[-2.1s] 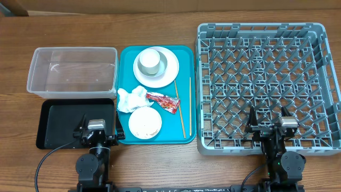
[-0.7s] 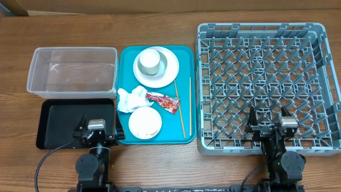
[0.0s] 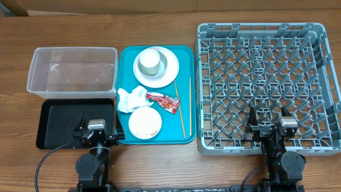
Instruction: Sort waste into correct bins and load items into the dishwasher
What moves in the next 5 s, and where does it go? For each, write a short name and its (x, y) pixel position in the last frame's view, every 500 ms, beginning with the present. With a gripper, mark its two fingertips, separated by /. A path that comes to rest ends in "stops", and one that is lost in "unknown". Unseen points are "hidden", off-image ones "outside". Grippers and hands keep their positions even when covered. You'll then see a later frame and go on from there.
robot's left gripper: (87, 114)/(116, 112) (87, 114)/(116, 112) (87, 114)/(116, 112) (87, 114)/(116, 112) (83, 111)/(113, 108) (82, 111)/(113, 108) (73, 98)/(107, 96) (87, 70)/(117, 71) (110, 74)/(134, 73) (131, 74)/(154, 76) (131, 92)/(150, 90)
robot's right gripper: (252, 107)/(282, 107) (252, 107)/(282, 107) (251, 107)/(281, 107) (253, 105)/(283, 104) (260, 103)/(292, 101) (261, 100)/(295, 98) (254, 69)/(287, 65) (243, 61)/(272, 58) (237, 65)/(263, 59) (232, 65)/(257, 63) (232, 66)/(256, 64)

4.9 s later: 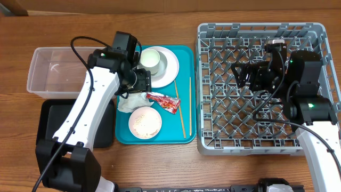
crumpled white napkin: (133, 99) (133, 101) (118, 79) (100, 77) (92, 82) stops
red wrapper: (165, 102) (166, 104) (167, 104) (167, 104) (167, 104) (167, 104) (153, 98) (129, 89) (106, 79) stops
robot's left gripper: (130, 90)/(150, 87) (140, 103)/(142, 102) (136, 71)/(136, 71) (85, 70)/(106, 68) (144, 68)/(166, 70) (163, 95)/(176, 95) (166, 104)/(166, 104) (121, 65)/(121, 65) (89, 74)/(114, 67) (156, 101)/(178, 102) (160, 121)/(172, 122)

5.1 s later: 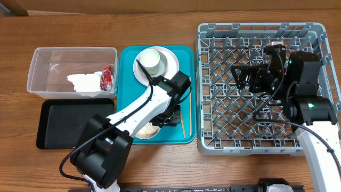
pink bowl: (145, 123) (146, 122) (127, 112) (98, 111) (86, 103) (89, 103) (96, 106) (148, 105) (149, 114) stops
white rice: (145, 124) (146, 123) (127, 116) (98, 118) (88, 126) stops
robot's left gripper: (160, 123)/(170, 123) (162, 127)/(162, 127) (131, 108)/(131, 108) (104, 108)/(104, 108) (83, 102)/(83, 102) (82, 100)/(82, 100) (96, 103)/(96, 103) (159, 106)/(159, 106) (152, 110)/(172, 113) (97, 71)/(120, 63) (81, 76)/(105, 65)
robot's right gripper: (232, 68)/(256, 67) (232, 68)/(256, 67) (232, 68)/(256, 67) (232, 69)/(255, 68) (232, 70)/(255, 69) (232, 70)/(255, 69) (232, 70)/(255, 69) (232, 69)/(255, 68) (231, 67)/(253, 67) (187, 76)/(212, 73) (157, 106)/(172, 101)

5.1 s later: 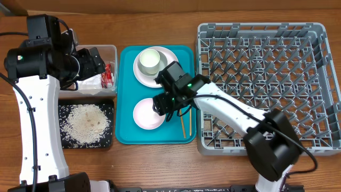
pink bowl: (149, 114) (148, 114) (158, 92) hidden (230, 26) (223, 40) (215, 50) hidden (212, 52) stops
white cup: (150, 61) (150, 61) (150, 61) (150, 61) (150, 61) (150, 61) (150, 61) (150, 61) (150, 61) (150, 56) (152, 45)
robot's left gripper: (81, 76)/(105, 65) (80, 79)/(104, 67) (79, 80)/(104, 68) (77, 83)/(105, 70) (77, 83)/(104, 70) (77, 83)/(104, 70) (77, 83)/(104, 70) (104, 65)/(128, 60) (142, 63)/(157, 61) (138, 61)/(148, 59) (147, 63)/(147, 63)
robot's right gripper: (155, 109)/(169, 104) (161, 108)/(164, 107) (187, 68)/(187, 68) (266, 10)/(266, 10) (234, 28)/(234, 28) (225, 36)/(227, 35) (209, 48)/(220, 38) (224, 27)/(253, 26) (236, 32)/(260, 37) stops

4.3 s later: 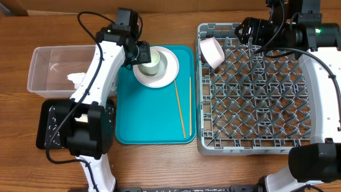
white cup: (150, 61) (151, 49) (153, 38) (156, 28) (156, 27) (174, 48) (214, 102) (229, 124) (229, 126) (230, 129) (231, 134)
robot's left gripper: (134, 60)/(148, 57) (145, 61)/(145, 61) (147, 49)/(147, 49) (144, 31)/(144, 31) (150, 32)/(150, 32) (149, 39)/(151, 34) (128, 55)/(140, 50) (124, 57)/(137, 52) (124, 59)/(137, 54) (127, 59)/(140, 55) (127, 61)/(138, 57)
robot's right gripper: (236, 32)/(260, 37) (236, 33)/(260, 38) (227, 34)/(247, 39) (166, 44)/(174, 37) (161, 40)/(166, 33) (177, 38)/(184, 36) (224, 102)/(242, 105) (222, 126)/(239, 128) (223, 123)/(241, 126) (223, 131)/(245, 134) (209, 64)/(234, 70)

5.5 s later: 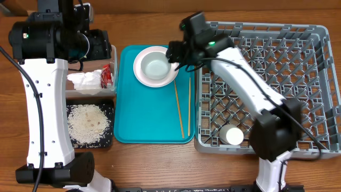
pale grey bowl: (156, 66) (156, 66) (175, 56) (221, 65) (245, 69) (234, 70) (233, 71) (225, 74) (225, 74) (232, 70) (233, 68)
robot's right gripper: (167, 56)/(182, 58) (168, 69)/(175, 70) (181, 66)/(181, 66) (261, 68)/(261, 68) (256, 74)/(257, 74) (248, 76)/(248, 76) (244, 78)/(245, 78) (223, 92)/(245, 92) (213, 74)/(238, 77) (244, 58)/(263, 66) (245, 70)/(254, 74)

